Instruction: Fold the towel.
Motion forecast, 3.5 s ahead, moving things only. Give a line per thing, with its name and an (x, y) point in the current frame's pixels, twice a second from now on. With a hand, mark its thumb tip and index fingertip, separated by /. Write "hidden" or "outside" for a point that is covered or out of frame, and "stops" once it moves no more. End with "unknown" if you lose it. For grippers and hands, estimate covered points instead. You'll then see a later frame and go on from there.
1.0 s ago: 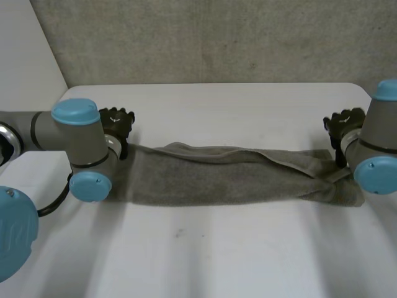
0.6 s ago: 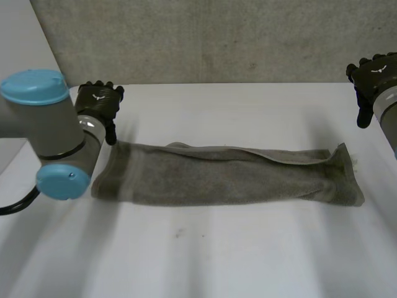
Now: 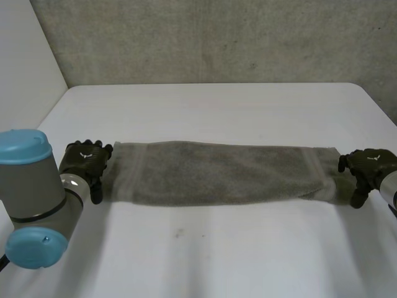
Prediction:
gray towel: (225, 174) (245, 177) (282, 183) (244, 184) (244, 184) (239, 185) (230, 186) (221, 188)
left robot hand: (97, 202)/(110, 155) (100, 205)/(112, 158) (99, 207)/(111, 159) (101, 197)/(114, 150) (164, 189)/(177, 142) (190, 183)/(202, 135) (192, 181)/(202, 130) (194, 178)/(201, 124)
right robot hand: (355, 206)/(341, 170) (390, 187)/(383, 172) (365, 125)/(360, 114) (199, 217)/(178, 193) (282, 216)/(265, 179) (303, 209)/(288, 165) (284, 200)/(268, 150) (266, 190)/(247, 136)

